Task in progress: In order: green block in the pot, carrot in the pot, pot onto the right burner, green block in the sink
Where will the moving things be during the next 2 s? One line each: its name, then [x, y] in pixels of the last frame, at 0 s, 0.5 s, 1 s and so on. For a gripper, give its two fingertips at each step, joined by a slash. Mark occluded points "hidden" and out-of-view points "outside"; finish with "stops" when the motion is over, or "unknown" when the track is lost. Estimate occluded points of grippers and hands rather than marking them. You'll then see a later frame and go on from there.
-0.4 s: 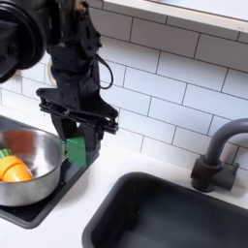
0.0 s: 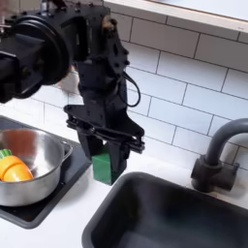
green block: [106, 167] [124, 187] [145, 217] [155, 231] [126, 238]
black robot gripper: [94, 166]/[117, 178] [112, 183]/[136, 198] [133, 213]/[156, 228] [144, 229]/[166, 243] [139, 210]/[176, 234]

